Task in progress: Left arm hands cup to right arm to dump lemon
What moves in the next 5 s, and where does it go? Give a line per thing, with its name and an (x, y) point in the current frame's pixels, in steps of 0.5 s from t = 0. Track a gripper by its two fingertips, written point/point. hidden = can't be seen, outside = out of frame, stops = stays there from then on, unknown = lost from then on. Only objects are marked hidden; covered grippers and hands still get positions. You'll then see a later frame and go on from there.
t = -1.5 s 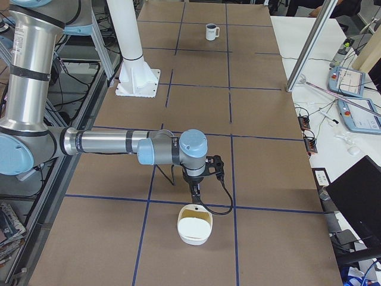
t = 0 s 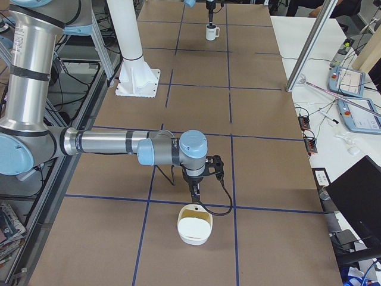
white mug: (211, 32) (211, 32) (211, 32) (213, 32) (218, 38) (222, 44) (222, 48) (223, 51) (221, 54) (219, 56) (215, 57)
robot's left gripper: (211, 22)/(211, 27) (210, 25)/(210, 29) (211, 27)/(211, 27) (213, 27)/(213, 27) (220, 28)/(220, 28) (220, 38)/(220, 38) (220, 44)/(220, 44) (220, 46)/(220, 46) (219, 48)/(219, 48) (215, 49)/(215, 49) (211, 51)/(212, 51)
robot's right gripper: (192, 178)/(195, 198) (192, 178)/(195, 199) (192, 178)/(195, 199) (199, 172)/(204, 191) (214, 145)/(226, 160) (216, 118)/(230, 129) (218, 87)/(231, 96) (215, 64)/(226, 71) (207, 58)/(217, 63) stops

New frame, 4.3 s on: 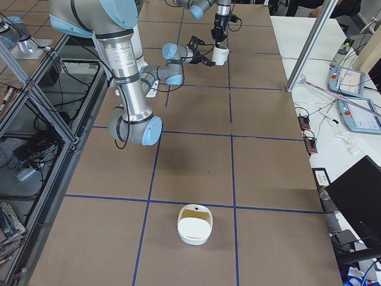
white mug: (220, 55) (217, 57) (213, 58) (212, 58) (211, 58) (210, 57) (210, 61) (211, 66) (213, 76) (216, 90) (210, 111)
robot's left gripper: (217, 49)/(217, 49) (213, 50)/(213, 50) (210, 52)/(210, 52) (208, 53)/(208, 53) (206, 52)/(207, 52) (204, 50)/(206, 51) (205, 40)/(213, 43) (208, 44)/(213, 48) (213, 44)/(213, 50) (214, 39)/(213, 46) (212, 41)/(211, 49)
robot's right gripper: (205, 58)/(215, 64) (205, 59)/(214, 64) (205, 58)/(214, 64) (205, 58)/(214, 64) (205, 59)/(214, 64) (206, 56)/(214, 62) (204, 58)/(213, 63) (205, 61)/(213, 67) (212, 76)/(218, 83) (214, 88)/(220, 97) (204, 109)/(211, 120)

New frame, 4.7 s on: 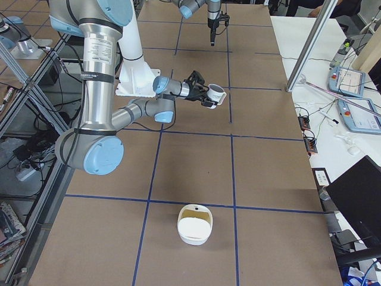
white mug: (214, 96) (208, 119) (202, 142) (198, 159) (196, 171) (194, 182) (196, 183) (198, 184) (197, 184) (196, 182) (196, 180)
yellow lemon: hidden hidden (197, 154) hidden hidden hidden hidden (198, 212) hidden hidden hidden
robot's right gripper: (211, 95)/(217, 104) (201, 118)/(208, 129) (197, 137)/(202, 152) (199, 153)/(202, 171) (196, 165)/(197, 182) (196, 171)/(196, 185) (202, 175)/(199, 183) (202, 179)/(199, 181) (201, 180)/(198, 178) (200, 180)/(198, 178) (199, 177)/(196, 178)

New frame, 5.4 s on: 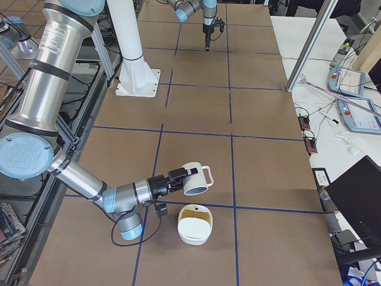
white mug: (195, 179) (202, 172) (217, 155) (231, 132) (237, 111) (240, 90) (234, 79) (225, 72) (217, 64) stops
robot's left gripper: (208, 45)/(208, 52) (208, 45)/(208, 52) (208, 45)/(208, 52) (208, 46)/(207, 53) (208, 45)/(208, 52) (210, 46)/(213, 52) (214, 43)/(219, 48) (216, 44)/(221, 49) (215, 46)/(220, 51) (211, 50)/(215, 54) (211, 52)/(214, 55)
robot's right gripper: (198, 171)/(196, 179) (199, 163)/(199, 180) (216, 146)/(217, 166) (225, 130)/(234, 145) (237, 107)/(247, 118) (237, 88)/(246, 97) (222, 73)/(229, 80) (214, 67)/(220, 73) (212, 63)/(218, 69) stops

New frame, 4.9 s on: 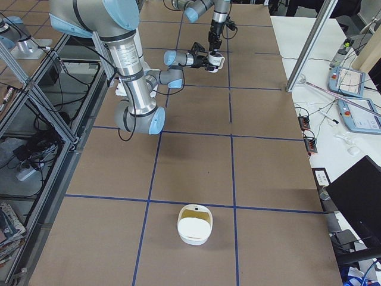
white mug: (215, 63) (214, 62) (214, 62) (214, 61) (214, 60) (214, 61) (217, 60) (227, 54) (236, 49) (234, 37) (228, 25)
robot's left gripper: (211, 52)/(214, 55) (211, 52)/(213, 55) (211, 53)/(213, 56) (210, 54)/(212, 56) (210, 55)/(212, 56) (211, 55)/(211, 56) (212, 57)/(213, 57) (222, 58)/(222, 58) (235, 46)/(235, 46) (233, 31)/(234, 31) (226, 20)/(226, 20)
robot's right gripper: (212, 61)/(218, 68) (211, 61)/(217, 67) (211, 60)/(217, 66) (211, 59)/(217, 65) (211, 59)/(217, 65) (210, 60)/(217, 66) (210, 60)/(217, 67) (210, 60)/(217, 67) (210, 59)/(217, 66) (216, 60)/(223, 67) (230, 68)/(237, 76)

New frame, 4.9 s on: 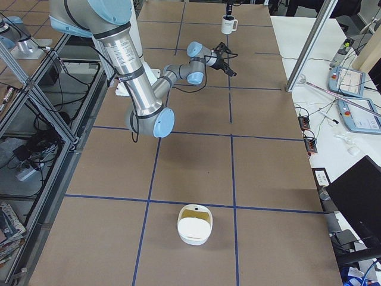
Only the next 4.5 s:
white mug: (229, 25) (223, 25) (217, 24) (211, 24) (210, 26) (209, 28) stops
robot's left gripper: (227, 20)/(227, 21) (217, 16)/(217, 16) (210, 16)/(210, 17) (211, 20)/(211, 20) (209, 26)/(209, 26) (208, 27)/(208, 27) (207, 26)/(207, 28) (210, 11)/(208, 16) outside/(207, 1) outside
robot's right gripper: (229, 67)/(235, 75) (238, 83)/(244, 94) (239, 104)/(246, 118) (234, 129)/(242, 145) (225, 144)/(232, 161) (222, 148)/(229, 165) (219, 152)/(226, 170) (214, 159)/(221, 178) (210, 167)/(216, 186) (206, 174)/(211, 194)

